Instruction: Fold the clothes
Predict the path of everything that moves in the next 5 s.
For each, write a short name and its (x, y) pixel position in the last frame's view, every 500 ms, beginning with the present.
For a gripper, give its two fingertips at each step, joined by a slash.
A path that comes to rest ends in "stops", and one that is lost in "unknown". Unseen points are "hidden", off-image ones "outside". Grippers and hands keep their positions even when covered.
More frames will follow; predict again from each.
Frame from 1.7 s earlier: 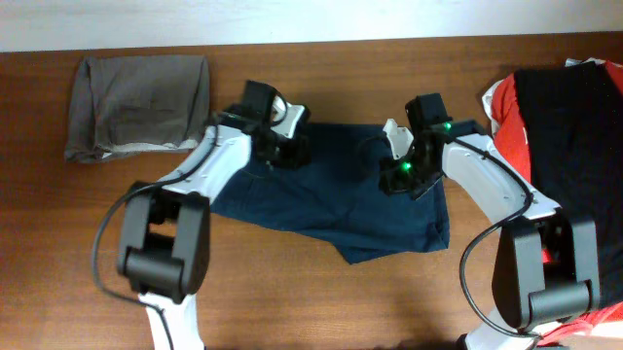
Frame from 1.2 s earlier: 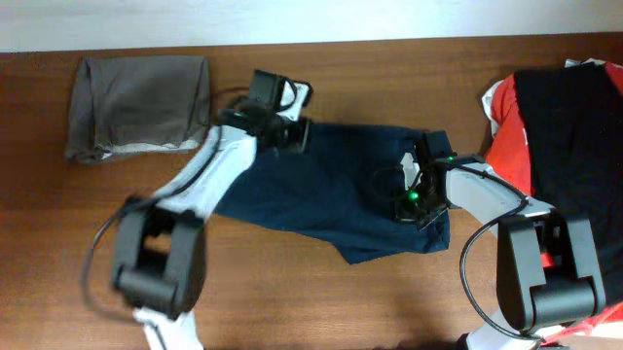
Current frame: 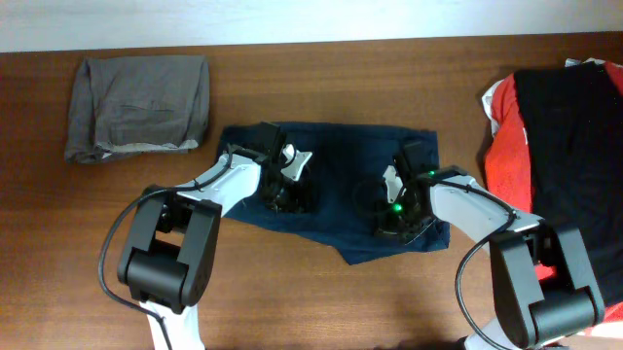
navy blue shorts: (331, 185) (331, 185) (331, 185) (331, 185) (331, 185) (331, 185) (326, 182) (318, 179) (315, 179) (311, 178) (309, 175)
robot's left gripper: (319, 209)/(319, 209) (315, 159)/(316, 159) (261, 106)/(264, 106) (201, 171)/(228, 170) (215, 173)/(237, 174) (225, 176)/(234, 177) (226, 148)/(226, 148) (231, 147)/(231, 147) stops
robot's right gripper: (375, 233)/(375, 234) (375, 236)/(375, 236) (375, 236)/(376, 237) (373, 237)/(376, 237) (373, 236)/(376, 237) (373, 236)/(376, 237) (386, 180)/(386, 180) (303, 208)/(303, 208) (301, 184)/(301, 184) (311, 122)/(312, 122) (331, 116)/(331, 116)

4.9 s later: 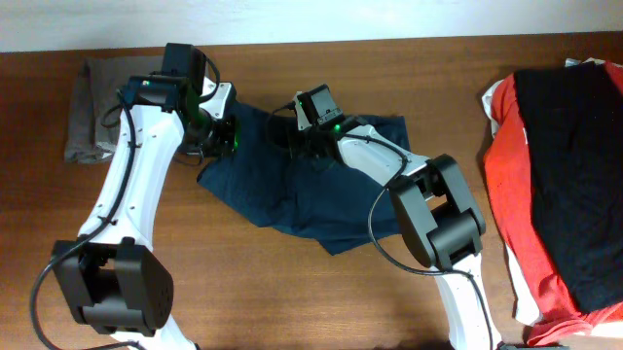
navy blue shorts: (309, 175) (311, 175) (313, 177) (315, 179) (318, 177) (320, 178) (320, 188) stops
robot's left gripper: (234, 148)/(234, 148) (229, 144)/(229, 144) (238, 124)/(238, 124) (317, 145)/(317, 145) (340, 160)/(340, 160) (293, 103)/(294, 103) (297, 126)/(297, 126) (324, 140)/(324, 140) (298, 94)/(298, 94) (298, 120)/(298, 120) (295, 206)/(295, 206)
robot's right gripper: (289, 143)/(289, 143) (420, 195)/(421, 195) (372, 223)/(373, 223) (374, 226)/(375, 226) (422, 189)/(422, 190) (369, 171)/(372, 171) (340, 230)/(340, 230) (339, 231)/(339, 231) (369, 162)/(370, 162) (375, 176)/(375, 176) (354, 241)/(354, 241)

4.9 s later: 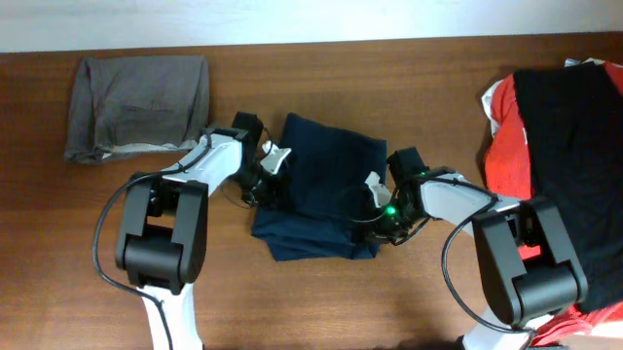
navy blue shorts: (322, 192) (325, 191) (327, 191) (326, 191) (326, 189) (321, 183) (314, 176) (307, 171) (299, 173) (291, 176) (225, 129)
robot's left gripper: (295, 207)/(295, 207) (309, 216)/(309, 216) (309, 218)/(309, 218) (303, 221)/(303, 221) (284, 256)/(284, 256) (291, 245)/(291, 245) (308, 160)/(308, 160) (279, 216)/(279, 216) (224, 207)/(269, 204) (229, 214)/(259, 208) (241, 99)/(242, 99)
robot's right gripper: (354, 241)/(355, 241) (394, 200)/(394, 200) (399, 193)/(435, 206) stops

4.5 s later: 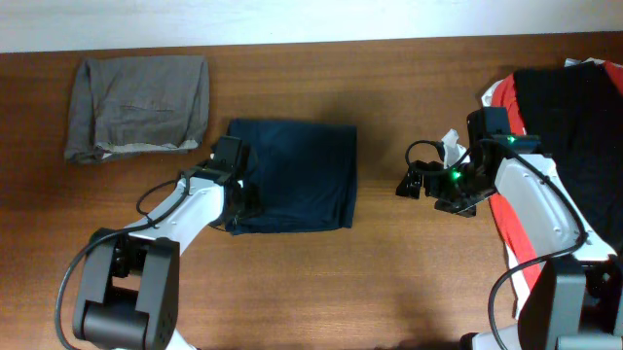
navy blue shorts: (291, 176) (225, 129) (159, 82) (139, 90) (133, 107) stops
folded grey shorts: (138, 107) (138, 107) (137, 107) (123, 109) stops
robot's left gripper: (229, 214)/(259, 208) (241, 99)/(242, 99) (127, 94)/(127, 93) (97, 107)/(98, 106) (37, 114)/(75, 85) (162, 144)/(162, 144) (193, 81)/(193, 81) (92, 54)/(92, 54) (68, 146)/(68, 146) (62, 72)/(112, 44) (62, 73)/(113, 45)

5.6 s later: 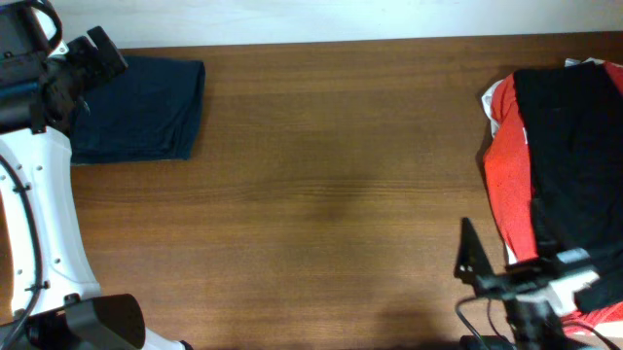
robot's left gripper: (63, 73)/(113, 46) (63, 73)/(113, 46) (63, 73)/(113, 46) (63, 73)/(113, 46) outside/(65, 30) (131, 225)/(198, 228) (176, 205)/(227, 207) (169, 223)/(219, 221) (161, 223)/(214, 222) stops
robot's right gripper: (468, 217)/(532, 200) (447, 204)/(499, 200) (445, 211)/(497, 211) stops

